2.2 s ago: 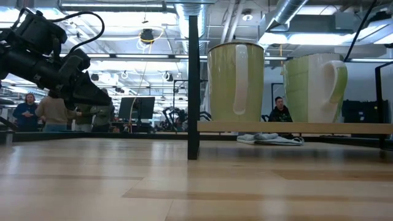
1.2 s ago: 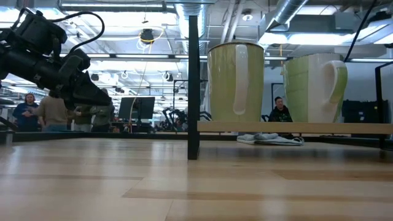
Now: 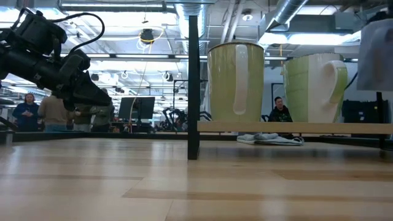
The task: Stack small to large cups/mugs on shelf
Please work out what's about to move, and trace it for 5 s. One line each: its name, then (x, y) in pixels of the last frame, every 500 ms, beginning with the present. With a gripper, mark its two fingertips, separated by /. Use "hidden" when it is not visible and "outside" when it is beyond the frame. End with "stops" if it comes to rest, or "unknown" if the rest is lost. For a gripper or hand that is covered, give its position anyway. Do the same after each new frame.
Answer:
pale grey mug: (386, 55) (384, 59) (385, 59) (391, 73) (392, 82) (392, 88) (390, 88) (387, 86) (387, 86) (388, 88) (390, 91)
robot's right gripper: outside (382, 50)/(382, 50) (379, 50)/(379, 50) (389, 57)/(389, 57) outside (383, 74)/(383, 74) (370, 75)/(370, 75) (370, 74)/(370, 74) (370, 74)/(370, 74) (373, 79)/(373, 79) (372, 80)/(371, 80)

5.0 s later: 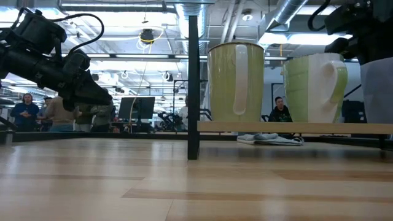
robot's left gripper: (110, 102)/(111, 98) (109, 102)/(111, 98) (109, 102)/(111, 98) (109, 102)/(111, 98) (109, 102)/(111, 98) (109, 102)/(111, 98) (109, 102)/(111, 98) (109, 102)/(111, 98) (108, 104)/(110, 100) (110, 102)/(111, 98) (113, 95)/(114, 92)
robot's right gripper: (372, 80)/(371, 80) (374, 80)/(371, 81) (375, 80)/(371, 81) (373, 80)/(368, 81) (375, 80)/(365, 82) (378, 79)/(363, 83) (383, 78)/(359, 83) (379, 64)/(356, 71) (359, 35)/(341, 43) outside outside/(351, 1)

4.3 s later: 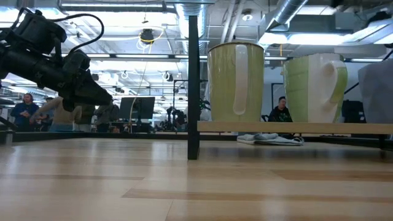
robot's left gripper: (109, 102)/(111, 98) (110, 100)/(112, 97) (115, 89)/(116, 86) (115, 89)/(116, 86) (116, 87)/(116, 84) (115, 87)/(114, 83) (113, 89)/(111, 86) (111, 89)/(108, 85) (114, 87)/(111, 84) (115, 76)/(118, 75) (110, 62)/(113, 61)
robot's right gripper: outside/(332, 10) outside (356, 14)/(358, 16) (358, 18)/(355, 26) (355, 34)/(360, 36) (334, 45)/(336, 54) (315, 31)/(316, 43) (314, 27)/(316, 36) (309, 22)/(312, 29) stops

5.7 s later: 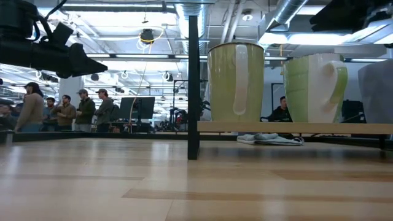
robot's right gripper: (309, 22)/(312, 29) (307, 18)/(311, 23) (313, 16)/(319, 19) (310, 3)/(315, 10) outside outside (316, 18)/(328, 17) (327, 27)/(339, 26) (321, 27)/(327, 27) (304, 42)/(310, 43) (296, 51)/(306, 52)

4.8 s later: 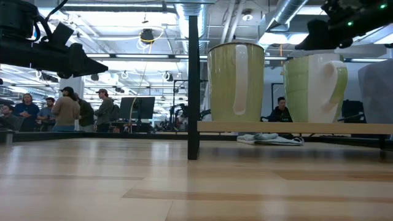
robot's right gripper: (295, 49)/(304, 50) (300, 58)/(311, 59) (319, 62)/(333, 62) (324, 64)/(338, 64) (323, 74)/(336, 74) (323, 80)/(336, 80) (329, 81)/(343, 82) (329, 83)/(343, 84) stops

